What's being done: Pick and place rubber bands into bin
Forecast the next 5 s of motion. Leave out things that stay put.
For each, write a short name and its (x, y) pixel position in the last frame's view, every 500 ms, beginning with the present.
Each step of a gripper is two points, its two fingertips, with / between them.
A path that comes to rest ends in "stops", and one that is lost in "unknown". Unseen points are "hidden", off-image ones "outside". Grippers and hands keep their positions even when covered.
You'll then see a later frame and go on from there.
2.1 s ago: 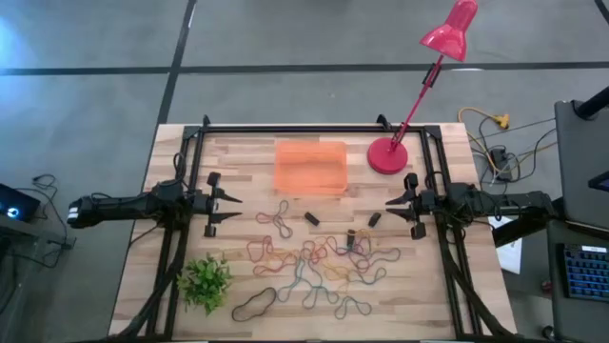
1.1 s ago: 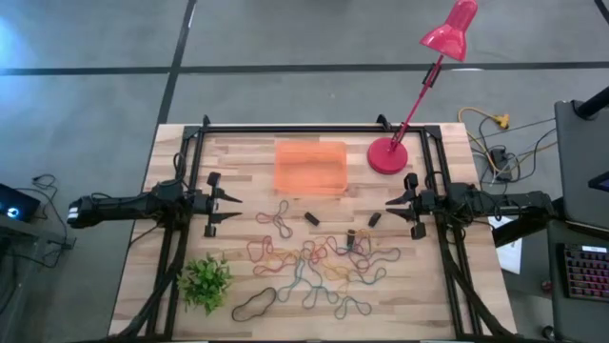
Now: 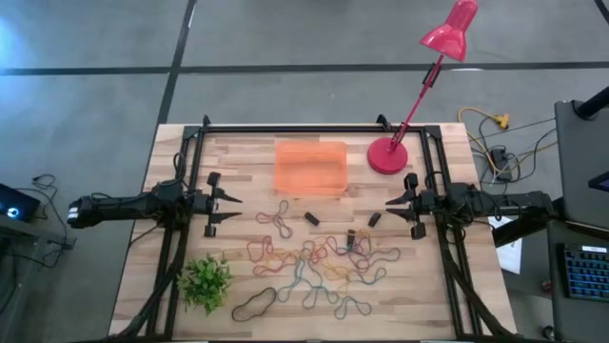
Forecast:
robot's left gripper: (245, 206)/(244, 215) (245, 205)/(244, 215) (240, 200)/(238, 209) (237, 197)/(235, 206) (241, 199)/(239, 208) (248, 189)/(249, 198) (251, 189)/(252, 197) (254, 189)/(255, 197) (256, 187)/(258, 195) stops
robot's right gripper: (385, 209)/(384, 205) (385, 209)/(384, 205) (385, 209)/(384, 205) (385, 209)/(384, 205) (389, 204)/(388, 200) (388, 204)/(388, 200) (385, 193)/(385, 190) (376, 212)/(376, 208) (372, 209)/(373, 206) (372, 213)/(374, 207) (373, 219)/(374, 212)

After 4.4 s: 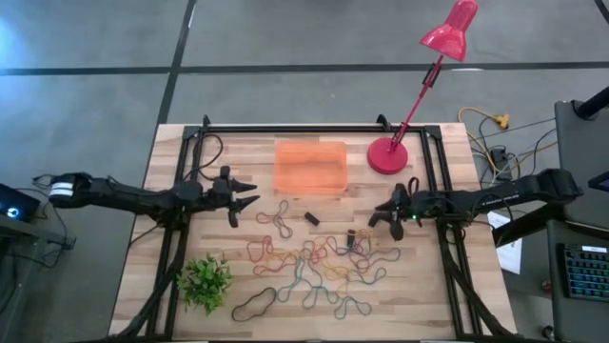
black rolled band: (374, 219) (374, 219) (374, 219) (373, 219) (369, 218) (354, 209) (340, 182) (324, 175) (322, 180) stops
robot's left gripper: (258, 187)/(260, 195) (260, 187)/(262, 195) (261, 187)/(263, 195) (261, 188)/(263, 196) (261, 188)/(263, 196) (261, 188)/(263, 196) (261, 186)/(263, 194) (261, 186)/(263, 194) (263, 188)/(264, 196) (272, 206)/(272, 214) (300, 212)/(299, 220)
robot's right gripper: (372, 215)/(373, 210) (372, 218)/(374, 212) (373, 220)/(374, 210) (373, 221)/(375, 212) (367, 221)/(367, 218) (350, 208)/(350, 208) (337, 172)/(337, 172) (322, 177)/(323, 173) (326, 179)/(329, 168) (325, 222)/(323, 209) (353, 233)/(353, 220)

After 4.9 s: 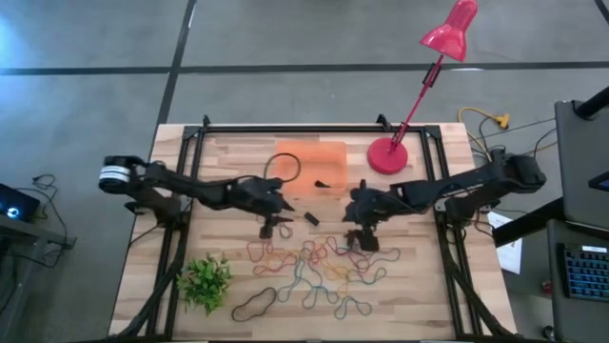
black rolled band: (311, 218) (311, 218) (311, 218) hidden hidden hidden (312, 203) (306, 187) (300, 170) stops
robot's left gripper: (295, 212)/(294, 220) (311, 216)/(309, 224) (316, 218)/(314, 226) (317, 217)/(315, 225) (316, 218)/(315, 220) (318, 224)/(318, 224) (312, 187)/(312, 187) (301, 163)/(301, 163) (299, 156)/(300, 161) (295, 159)/(296, 165) (274, 198)/(273, 204)
robot's right gripper: (346, 236)/(344, 223) (368, 231)/(370, 217) (372, 231)/(374, 217) (369, 232)/(372, 218) (370, 232)/(372, 219) (371, 233)/(373, 219) (368, 231)/(371, 218) (366, 231)/(368, 218) (365, 231)/(368, 218) (365, 231)/(367, 218) (358, 239)/(357, 225)

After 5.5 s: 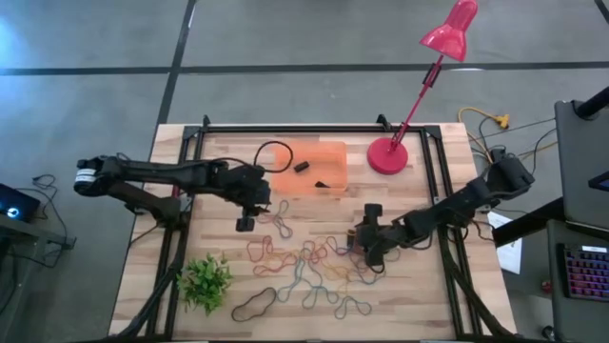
yellow rubber band: (360, 236) (359, 235) (356, 232) (351, 214) (346, 195) (338, 177) (332, 169) (330, 173) (329, 178) stops
robot's left gripper: (271, 205)/(270, 211) (268, 208)/(268, 214) (271, 208)/(270, 213) (274, 207)/(273, 212) (276, 206)/(275, 212) (283, 206)/(282, 212) (284, 208)/(283, 214) (282, 211)/(281, 217) (275, 214)/(274, 219) (284, 211)/(284, 216) (283, 211)/(284, 215)
robot's right gripper: (355, 239)/(355, 228) (353, 235)/(353, 231) (353, 230)/(353, 230) (352, 214)/(352, 214) (351, 184)/(351, 184) (334, 160)/(334, 160) (328, 165)/(328, 163) (327, 192)/(326, 182) (339, 221)/(336, 211) (344, 233)/(341, 224) (346, 238)/(343, 230)

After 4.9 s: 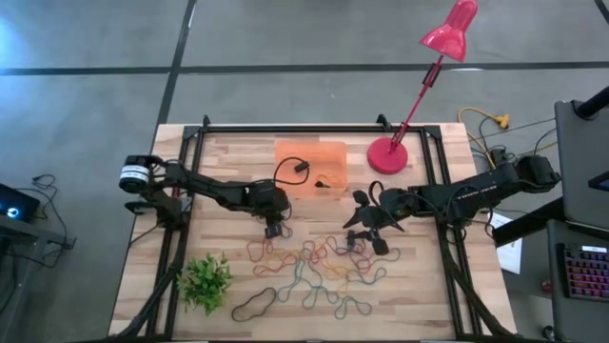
robot's left gripper: (283, 212)/(284, 217) (283, 214)/(283, 214) (286, 212)/(286, 212) (285, 209)/(285, 209) (283, 210)/(284, 216) (282, 210)/(283, 217) (284, 213)/(285, 220) (285, 216)/(285, 217) (287, 214)/(287, 214) (291, 209)/(291, 209) (296, 190)/(296, 190)

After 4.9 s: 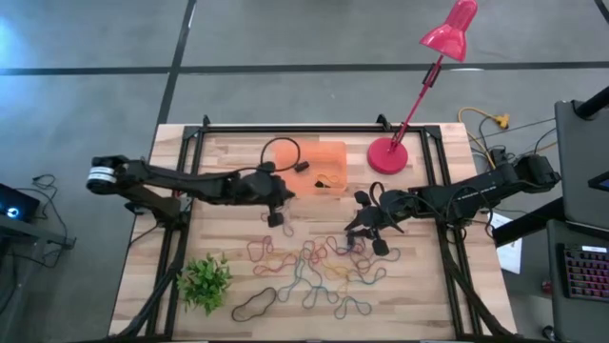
gray rubber band: (285, 215) (300, 208) (299, 217) (309, 222) stops
pink rubber band: (276, 220) (298, 211) (304, 233) (308, 229) stops
robot's left gripper: (294, 194)/(294, 194) (306, 180)/(306, 180) (300, 200)/(300, 200) (309, 207)/(309, 207) stops
robot's right gripper: (345, 235)/(344, 232) (345, 235)/(344, 231) (345, 235)/(344, 231) (337, 232)/(336, 228) (319, 237)/(318, 231) (318, 229)/(319, 219) (317, 226)/(320, 216) (317, 226)/(319, 216) (314, 227)/(316, 218) (312, 230)/(314, 222) (315, 227)/(315, 227)

